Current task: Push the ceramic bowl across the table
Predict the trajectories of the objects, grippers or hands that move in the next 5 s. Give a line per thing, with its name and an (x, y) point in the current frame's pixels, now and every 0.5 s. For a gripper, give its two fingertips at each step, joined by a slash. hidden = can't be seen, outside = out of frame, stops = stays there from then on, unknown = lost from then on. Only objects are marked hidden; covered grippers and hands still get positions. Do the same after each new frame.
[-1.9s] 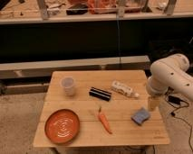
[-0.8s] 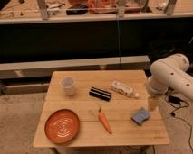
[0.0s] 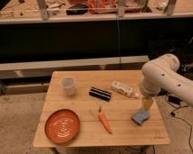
robot's right gripper: (143, 111)/(137, 90) (132, 112)/(125, 90) (122, 112)/(113, 92) (112, 115)/(102, 95) (101, 119)/(90, 100) (97, 119)/(87, 103) (89, 115)/(86, 110) (82, 116)/(81, 115) (78, 119)/(77, 118) (77, 121)/(76, 120) (75, 122)/(74, 121)

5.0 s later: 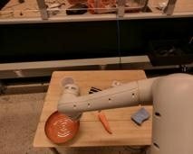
robot's right gripper: (75, 122)/(74, 121) (73, 122)/(72, 121) (72, 121)/(71, 121) (71, 121)/(70, 120) (71, 120)/(70, 119) (71, 119)/(70, 119) (70, 119)/(69, 118) (69, 119)/(68, 118) stops

